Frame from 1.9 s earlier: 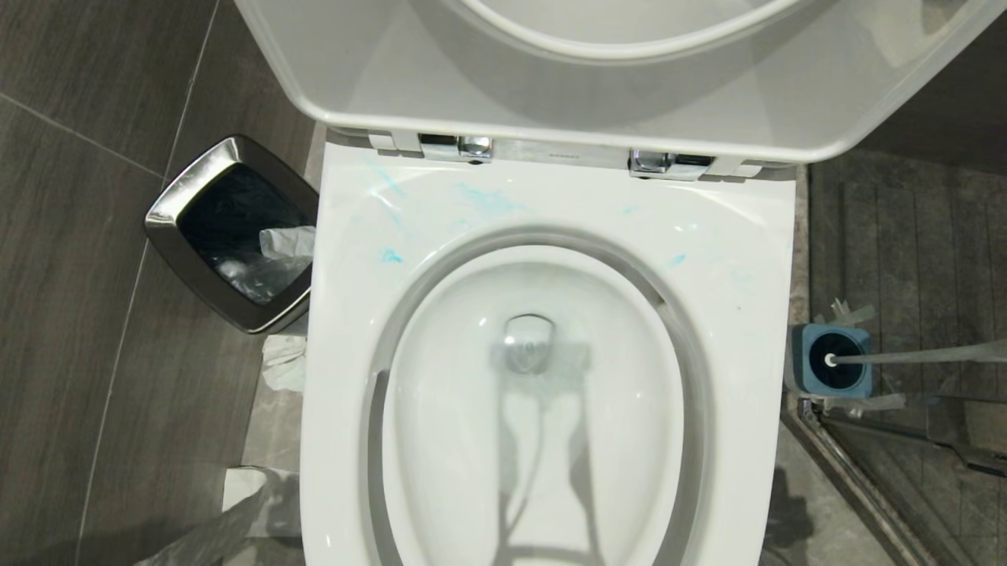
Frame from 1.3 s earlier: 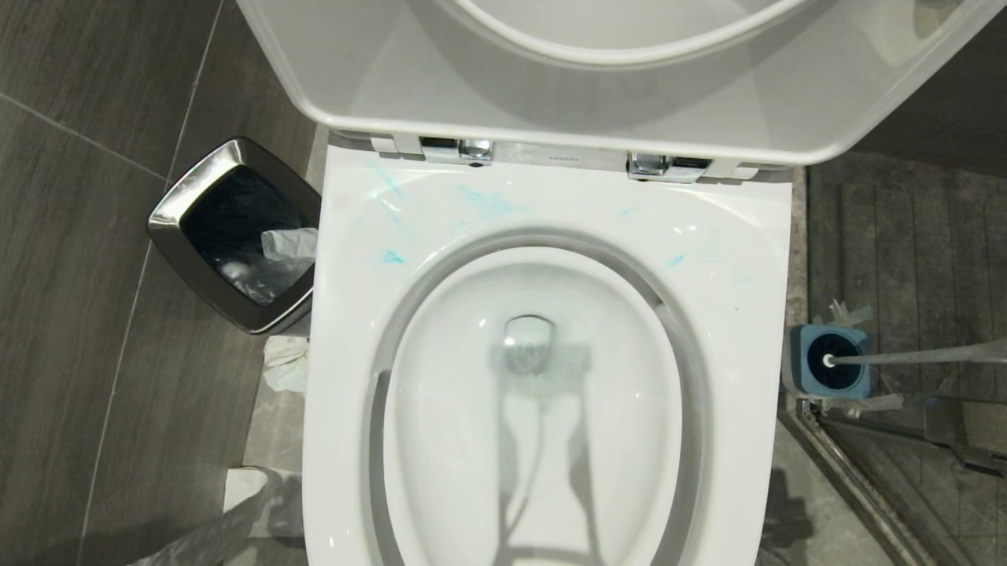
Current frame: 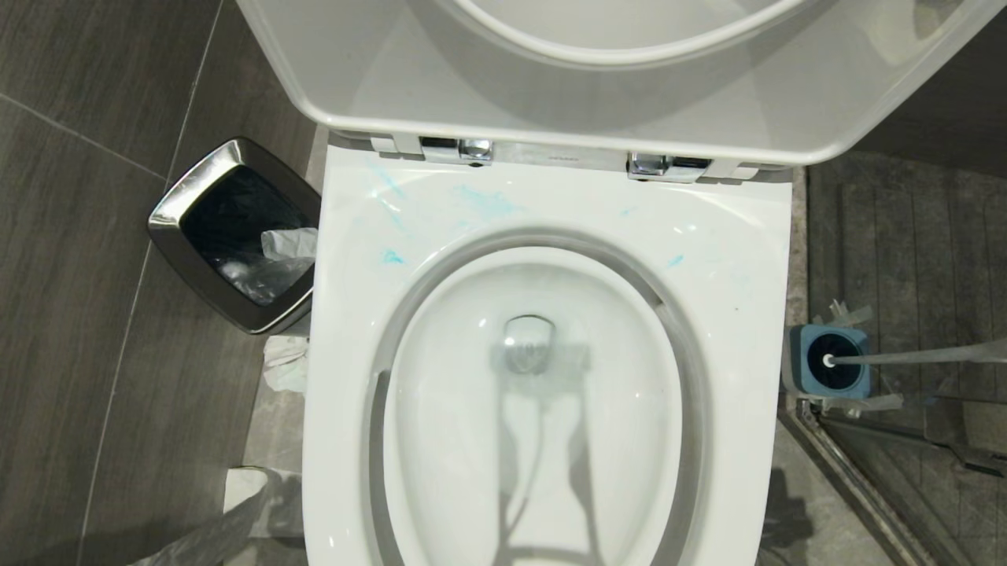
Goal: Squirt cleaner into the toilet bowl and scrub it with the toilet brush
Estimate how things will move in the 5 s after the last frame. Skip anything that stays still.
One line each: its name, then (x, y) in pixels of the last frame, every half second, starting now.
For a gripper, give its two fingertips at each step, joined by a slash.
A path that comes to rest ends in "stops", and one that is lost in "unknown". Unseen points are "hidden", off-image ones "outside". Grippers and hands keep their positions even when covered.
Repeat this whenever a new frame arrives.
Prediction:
robot's right gripper: outside outside outside (912, 355)/(914, 355) (829, 349)/(830, 350) (787, 360)/(789, 360) (784, 381)/(785, 381) (762, 365)/(797, 368) (737, 321)/(791, 324) (718, 279)/(776, 280) (695, 267)/(753, 266)

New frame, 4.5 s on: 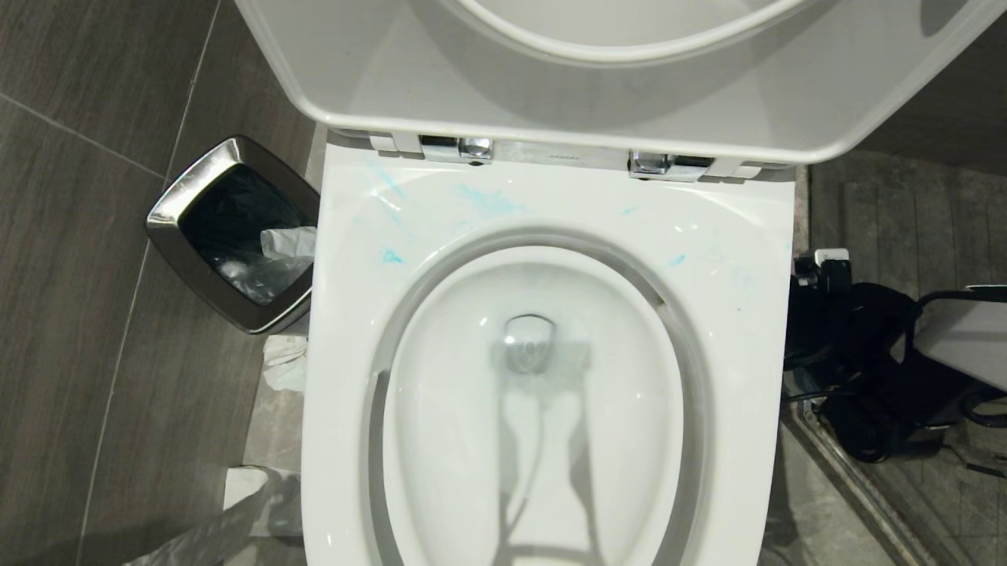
robot's right gripper: (716, 276)/(774, 277) (695, 266)/(753, 265) (695, 247)/(757, 245) (697, 233)/(760, 231) (694, 219)/(758, 217) (685, 211)/(749, 208) (682, 208)/(746, 205) (684, 203)/(749, 199) (682, 201)/(748, 196) (684, 198)/(745, 193) (699, 192)/(732, 190)

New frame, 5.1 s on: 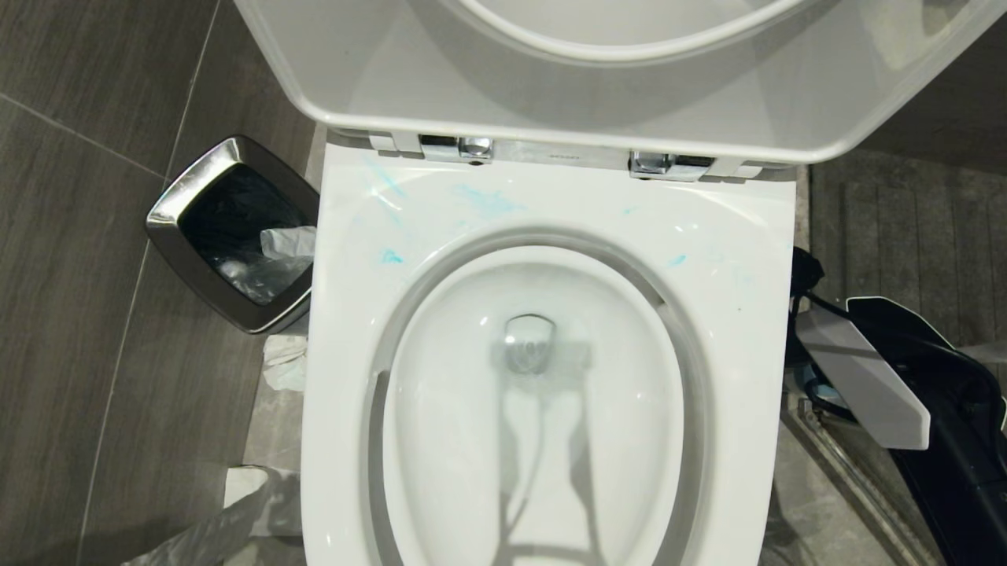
robot's right gripper: (700, 192)/(732, 189) (697, 200)/(729, 197) (695, 213)/(727, 211) (692, 224)/(722, 224) (702, 233)/(733, 235) (701, 252)/(732, 254) (699, 255)/(735, 258) (694, 259)/(747, 263) (692, 262)/(754, 266) (687, 252)/(750, 250) (685, 239)/(750, 234)

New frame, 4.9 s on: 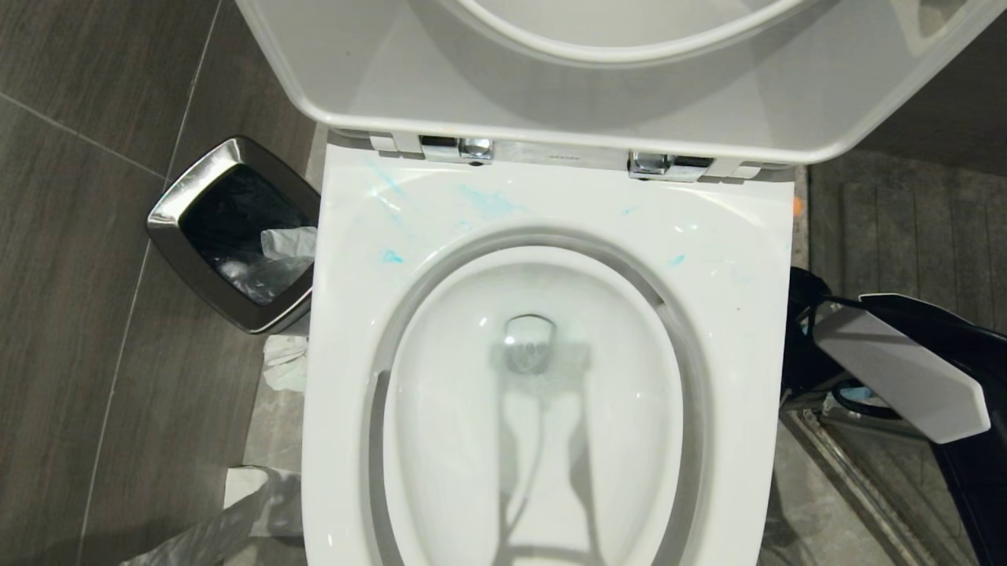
white cleaner bottle with orange cap: (771, 226) (766, 219) (766, 219) (778, 219) (784, 217) (785, 217) (786, 214) stops
robot's right gripper: (687, 241)/(751, 236) (681, 234)/(745, 226) (688, 233)/(754, 226) (703, 240)/(771, 236) (711, 238)/(780, 234) (699, 235)/(767, 229) (703, 216)/(771, 214) (716, 209)/(780, 219) (713, 207)/(776, 215) stops

